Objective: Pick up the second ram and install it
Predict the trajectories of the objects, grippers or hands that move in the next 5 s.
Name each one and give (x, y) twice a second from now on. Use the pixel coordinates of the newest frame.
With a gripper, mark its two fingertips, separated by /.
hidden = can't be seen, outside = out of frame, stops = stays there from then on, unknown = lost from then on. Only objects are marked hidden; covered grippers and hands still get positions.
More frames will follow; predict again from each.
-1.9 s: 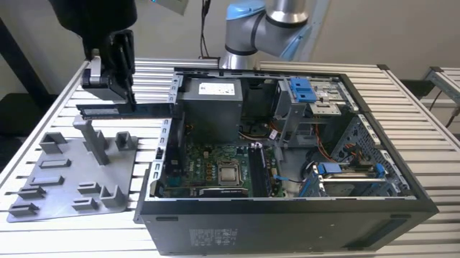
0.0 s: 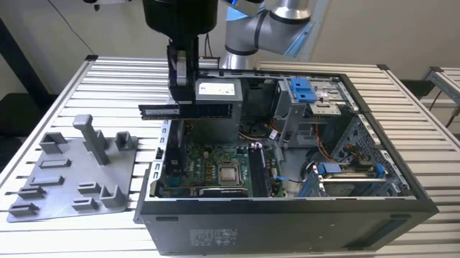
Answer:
dark RAM stick: (185, 112) (196, 112) (205, 112) (211, 112) (219, 112) (227, 112) (243, 112) (255, 112) (271, 112) (283, 112) (286, 112)
gripper: (187, 110)/(187, 112) (197, 110)/(197, 112) (206, 110)/(206, 112) (213, 110)/(213, 112) (217, 110)/(217, 112) (228, 110)/(228, 112) (241, 110)/(242, 111) (255, 109)/(255, 111) (269, 109)/(269, 111) (282, 109)/(282, 111) (287, 109)/(288, 111)

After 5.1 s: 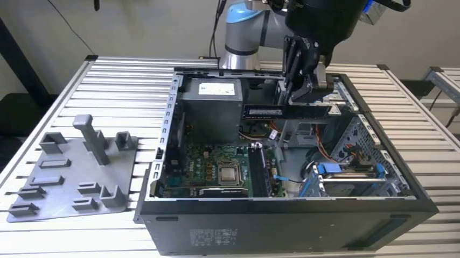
dark RAM stick: (287, 112) (287, 112) (286, 109) (285, 105) (283, 99) (281, 94) (279, 88) (277, 84) stops
gripper: (287, 109)/(288, 111) (288, 109)/(288, 111) (287, 107)/(288, 109) (285, 102)/(286, 104) (284, 97)/(284, 99) (281, 92)/(282, 93) (278, 85)/(279, 87) (277, 81)/(277, 82) stops

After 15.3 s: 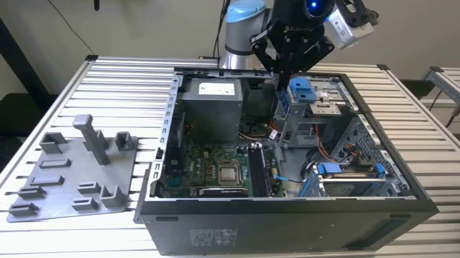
dark RAM stick: (281, 90) (280, 92) (279, 95) (277, 98) (276, 102) (275, 107) (274, 111) (273, 114) (273, 117) (272, 120) (271, 123)
gripper: (281, 87)/(279, 87) (280, 88)/(277, 88) (279, 90)/(277, 90) (278, 93)/(275, 93) (276, 96)/(274, 96) (275, 100)/(273, 100) (274, 105)/(272, 105) (274, 108)/(271, 108) (273, 112)/(271, 112) stops

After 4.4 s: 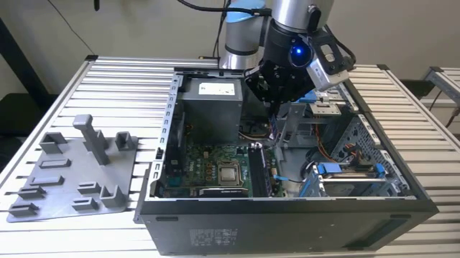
dark RAM stick: (272, 120) (272, 123) (271, 126) (269, 129) (267, 133) (266, 137) (264, 140) (263, 143) (261, 146) (259, 150) (258, 154)
gripper: (273, 113)/(271, 113) (273, 114)/(270, 114) (272, 118)/(269, 118) (270, 123)/(268, 123) (267, 126)/(265, 126) (265, 129)/(263, 129) (265, 133)/(263, 133) (264, 136)/(262, 136) (261, 139)/(259, 139) (259, 142)/(257, 142) (259, 145)/(257, 145)

